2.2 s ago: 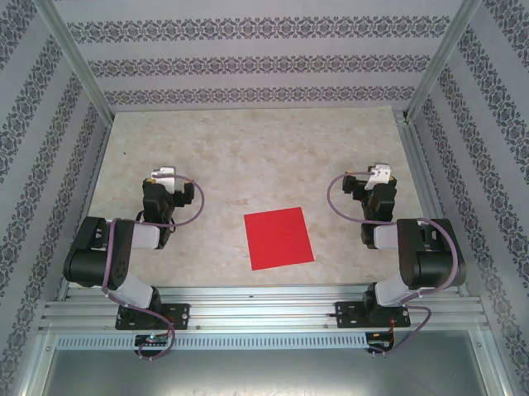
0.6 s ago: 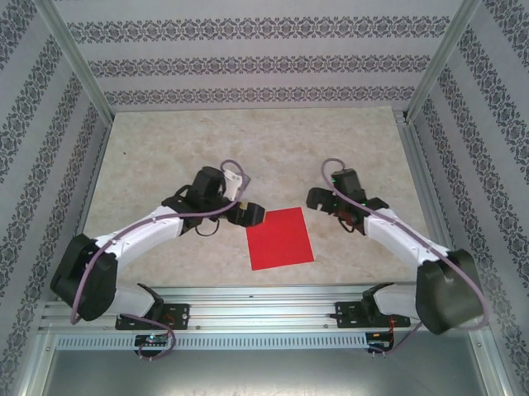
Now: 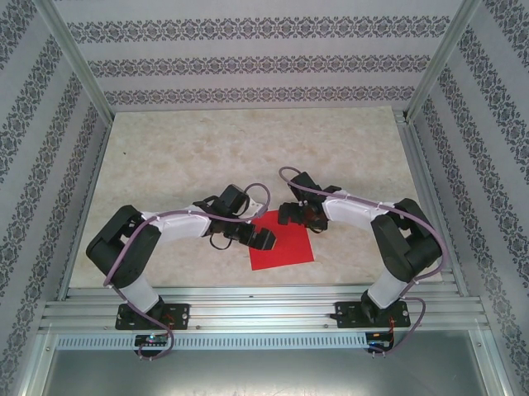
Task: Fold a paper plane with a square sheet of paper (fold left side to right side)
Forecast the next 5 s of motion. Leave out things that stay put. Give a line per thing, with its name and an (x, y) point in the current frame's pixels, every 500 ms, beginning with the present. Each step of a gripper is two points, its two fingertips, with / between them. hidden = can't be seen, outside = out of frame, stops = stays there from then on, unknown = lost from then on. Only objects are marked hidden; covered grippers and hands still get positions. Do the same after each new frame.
red square paper sheet: (279, 238) (279, 238) (272, 236) (283, 223) (293, 194) (286, 174) (279, 171) (272, 192) (267, 207) (270, 206) (274, 205)
robot's left gripper: (254, 239)/(273, 245) (255, 240)/(274, 245) (255, 239)/(274, 245) (247, 216)/(266, 220) (242, 188)/(255, 188) (255, 172)/(262, 172) (267, 171)/(267, 172) (258, 185)/(258, 185) (247, 202)/(248, 202) (250, 199)/(258, 195) (263, 201)/(270, 197)
robot's right gripper: (284, 220)/(311, 224) (278, 224)/(302, 226) (271, 227)/(286, 230) (283, 220)/(288, 222) (297, 179)/(299, 180) (290, 157)/(289, 158) (285, 158)/(285, 158) (299, 170)/(311, 174) (283, 198)/(292, 200) (283, 201)/(292, 205) (279, 183)/(287, 188)

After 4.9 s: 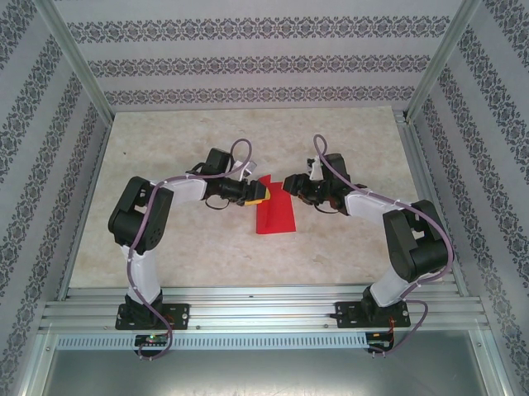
robot's left gripper: (261, 201)/(269, 197) (265, 199)/(272, 195) (265, 200)/(272, 196) (265, 198)/(272, 194) (252, 204)/(266, 202) (259, 208)/(272, 207) stops
robot's right gripper: (282, 187)/(289, 192) (274, 186)/(280, 192) (271, 192)/(274, 194) (275, 193)/(275, 193) (287, 195)/(287, 195) (290, 194)/(292, 196) (301, 189)/(306, 192) (302, 192)/(307, 196) (300, 197)/(305, 200) (299, 197)/(304, 201) (296, 200)/(301, 203)

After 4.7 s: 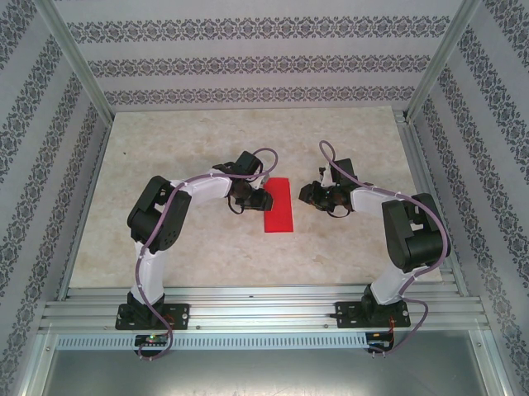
robot's left gripper: (259, 209)/(269, 209) (259, 209)/(269, 209) (259, 209)/(269, 209) (259, 209)/(270, 209) (259, 209)/(270, 209) (259, 209)/(270, 210) (259, 209)/(270, 209) (260, 208)/(271, 209) (269, 203)/(277, 202) (272, 207)/(277, 206) (268, 212)/(272, 211)
robot's right gripper: (299, 198)/(305, 201) (293, 201)/(299, 204) (293, 201)/(298, 204) (293, 201)/(298, 204) (289, 205)/(292, 207) (286, 210)/(289, 211) stops

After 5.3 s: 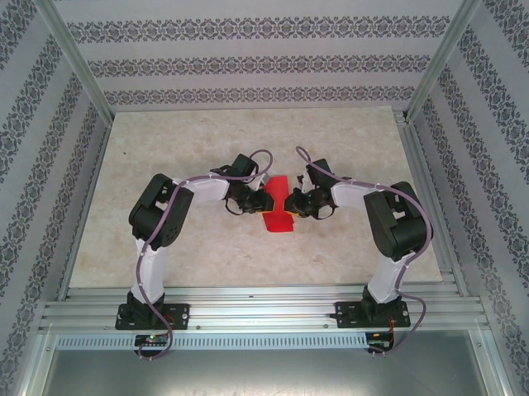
robot's left gripper: (268, 212)/(272, 211) (268, 212)/(272, 211) (268, 212)/(272, 211) (268, 214)/(275, 214) (271, 222)/(278, 224) (277, 233)/(284, 236) (282, 242)/(289, 245) (273, 228)/(280, 231) (273, 211)/(280, 211) (273, 217)/(280, 216) (273, 217)/(279, 216)
robot's right gripper: (284, 210)/(287, 212) (280, 198)/(283, 200) (276, 192)/(279, 194) (279, 194)/(282, 195) (279, 195)/(281, 197) (278, 195)/(281, 197) (278, 195)/(281, 197) (278, 195)/(281, 197) (278, 195)/(281, 197) (279, 194)/(284, 197) (293, 216)/(297, 218)

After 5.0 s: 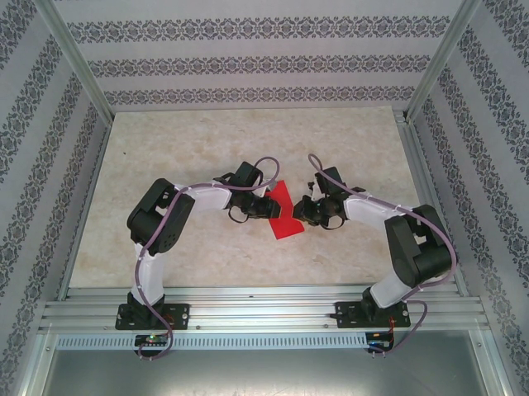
robot's left gripper: (273, 217)/(279, 216) (273, 215)/(280, 215) (262, 198)/(270, 197) (256, 195)/(262, 195) (273, 206)/(278, 206) (271, 200)/(276, 200) (270, 197)/(276, 198) (267, 184)/(274, 184) (247, 169)/(255, 168) (234, 175)/(243, 175) (247, 200)/(256, 200)
robot's right gripper: (293, 216)/(297, 218) (290, 227)/(293, 229) (290, 228)/(294, 229) (290, 228)/(294, 229) (290, 228)/(294, 229) (290, 228)/(294, 229) (290, 226)/(293, 227) (289, 223)/(293, 224) (289, 222)/(293, 223) (293, 206)/(306, 210) (290, 217)/(305, 221)

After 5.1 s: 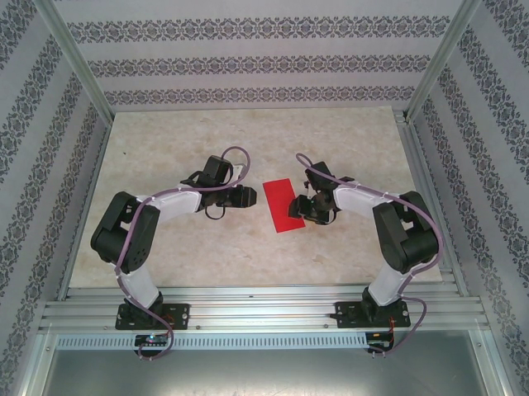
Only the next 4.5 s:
robot's left gripper: (247, 199)/(256, 199) (246, 199)/(255, 199) (248, 198)/(257, 199) (253, 204)/(262, 208) (277, 221)/(286, 231) (288, 224)/(297, 236) (289, 222)/(294, 227) (292, 225)/(292, 226) (282, 222)/(282, 223) (275, 213)/(275, 213)
robot's right gripper: (291, 217)/(305, 221) (290, 220)/(301, 224) (288, 221)/(298, 225) (287, 212)/(296, 218) (290, 212)/(295, 216) (288, 208)/(293, 212) (290, 208)/(294, 211) (290, 207)/(294, 212) (295, 200)/(302, 207) (294, 219)/(296, 220)

